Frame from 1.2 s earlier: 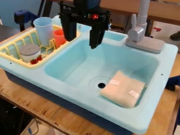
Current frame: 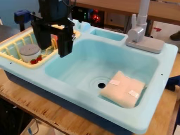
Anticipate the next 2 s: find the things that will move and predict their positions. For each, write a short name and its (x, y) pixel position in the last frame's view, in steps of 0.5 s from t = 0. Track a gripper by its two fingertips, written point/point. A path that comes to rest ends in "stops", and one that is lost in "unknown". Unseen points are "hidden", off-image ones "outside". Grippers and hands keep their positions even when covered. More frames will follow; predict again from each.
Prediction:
white jar with gray lid and strawberry print: (31, 55) (29, 55) (27, 54) (25, 52) (22, 52)
black robot gripper: (45, 49)/(64, 56) (38, 53)/(57, 59) (34, 54)/(52, 60) (34, 51)/(51, 56) (31, 48)/(50, 52)

